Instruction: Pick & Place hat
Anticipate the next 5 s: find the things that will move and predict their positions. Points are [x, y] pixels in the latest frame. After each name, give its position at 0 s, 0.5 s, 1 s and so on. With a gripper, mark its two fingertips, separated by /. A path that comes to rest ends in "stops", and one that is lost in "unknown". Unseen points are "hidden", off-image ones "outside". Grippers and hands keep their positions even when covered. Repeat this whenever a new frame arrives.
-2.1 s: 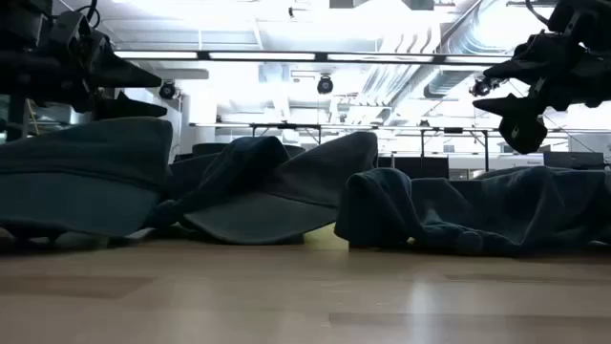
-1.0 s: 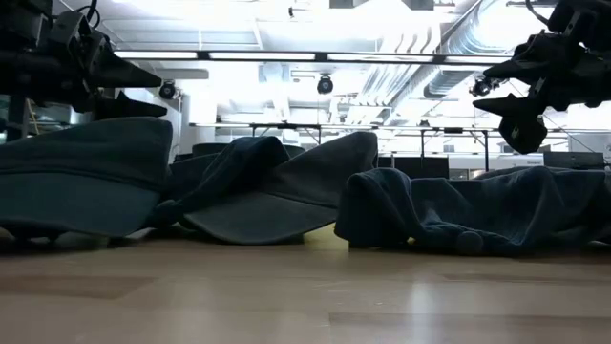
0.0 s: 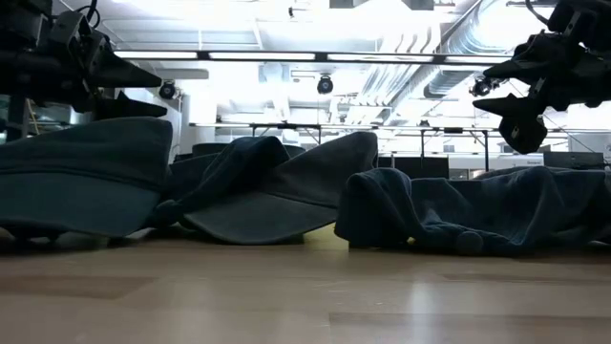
robot's right gripper: [484, 75]/[474, 103] [484, 75]/[474, 102] [485, 75]/[474, 102] [478, 80]/[470, 106] [484, 101]/[476, 124] [475, 106]/[472, 124] [483, 124]/[499, 134] [519, 126]/[546, 133] [532, 135]/[587, 139] [550, 159]/outside [553, 197]/outside

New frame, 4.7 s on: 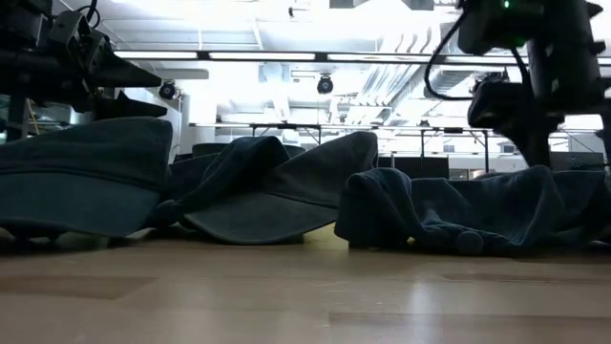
gray baseball cap: [554, 200] [554, 195] [555, 189] [544, 181] [486, 157] [428, 134] [368, 125] [357, 136] [347, 147] [341, 161] hidden
robot's right gripper: [548, 186]/outside [564, 197]/outside [597, 196]/[598, 196] [588, 139]/[589, 140] [532, 113]/[532, 113] [454, 109]/[454, 109] [382, 113]/[382, 113] [368, 123]/[368, 123] [352, 133]/[352, 133] [357, 164]/[357, 164] [375, 179]/[375, 179]

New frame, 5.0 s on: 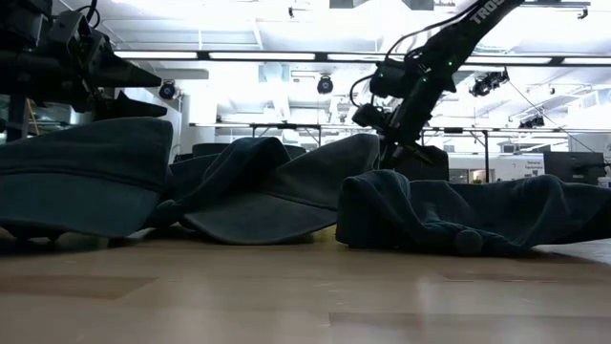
robot's right gripper: [375, 179]/[375, 179] [370, 171]/[381, 177] [371, 139]/[388, 150] [348, 136]/[349, 137] [321, 141]/[321, 141] [321, 169]/[321, 169] [336, 181]/[336, 181] [355, 148]/[355, 148] [439, 120]/[439, 120] [500, 137]/[500, 137] [487, 152]/[490, 154]

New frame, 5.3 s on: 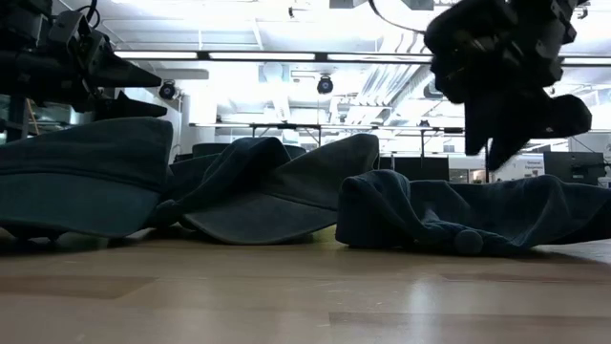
dark blue baseball cap: [472, 214] [472, 214] [461, 216] [469, 199] [482, 176] [487, 140] [487, 113] [476, 88] [461, 69] [421, 62] [363, 60]
robot's left gripper: [166, 115]/[161, 88] [166, 115]/[161, 88] [166, 114]/[161, 88] [166, 114]/[161, 88] [166, 114]/[161, 88] [166, 114]/[161, 88] [166, 115]/[161, 88] [166, 114]/[161, 88] [167, 108]/[162, 77] [170, 98]/[167, 62] [205, 73]/[208, 31]
robot's right gripper: [476, 156]/[494, 170] [488, 179]/[532, 200] [473, 222]/[511, 235] [504, 231]/[506, 232] [508, 165]/[508, 165] [519, 103]/[519, 103] [526, 91]/[526, 91] [518, 72]/[518, 72] [500, 57]/[500, 57] [459, 51]/[460, 52] [397, 59]/[397, 59]

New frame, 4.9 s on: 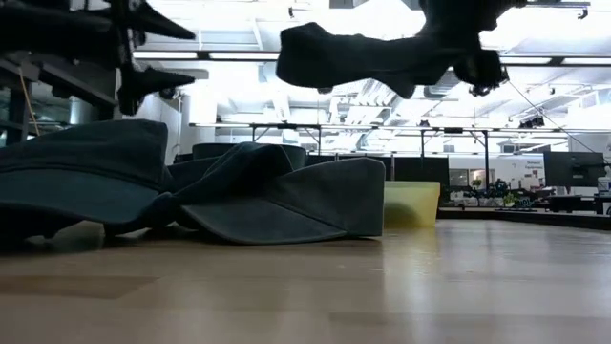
dark blue baseball cap: [365, 60] [356, 57] [358, 70] [351, 64] [350, 64] [347, 62] [344, 63] [331, 78] [311, 77] [308, 62] [308, 55]
robot's left gripper: [196, 77]/[196, 36] [254, 72]/[260, 31] [265, 35]/[253, 36] [278, 47]/[267, 63] [303, 43]/[297, 61] [306, 52]/[306, 67] [302, 65]/[302, 66] [294, 70]/[294, 70] [285, 43]/[285, 43] [287, 17]/[287, 17] [284, 26]/[284, 26]
robot's right gripper: [404, 59]/[404, 59] [393, 60]/[393, 60] [398, 64]/[398, 64] [387, 57]/[387, 57] [387, 58]/[387, 58] [383, 50]/[383, 50] [383, 49]/[383, 49] [379, 42]/[382, 54] [370, 2]/[371, 31] outside/[363, 11] [330, 24]/[339, 24]

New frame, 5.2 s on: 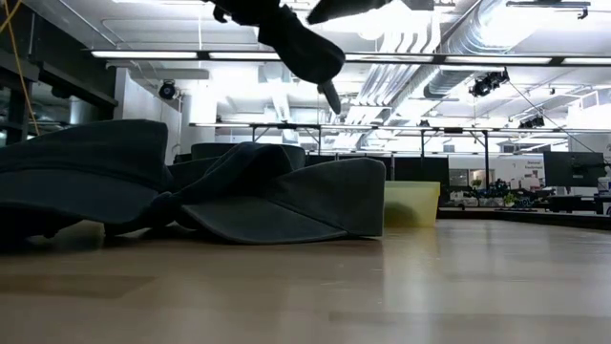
dark blue baseball cap: [307, 54] [309, 54] [311, 53] [317, 48] [321, 45] [324, 46] [328, 46] [333, 44] [334, 48] [329, 58] [331, 66]
robot's left gripper: [284, 26]/[284, 26] [286, 24]/[286, 24] [285, 22]/[285, 22] [291, 20]/[291, 20] [295, 13]/[295, 13] [291, 29]/[291, 29] [294, 31]/[294, 31] [297, 28]/[299, 27] [289, 15]/[298, 13] [306, 4]/[311, 20] [315, 5]/[316, 25]
robot's right gripper: [309, 19]/[320, 16] [302, 36]/[319, 28] [299, 32]/[316, 26] [305, 39]/[321, 27] [316, 36]/[335, 16] [339, 20]/outside [349, 14]/[356, 8] [352, 10]/[352, 10] [350, 12]/[350, 12] [340, 23]/[340, 23] [337, 32]/[337, 32]

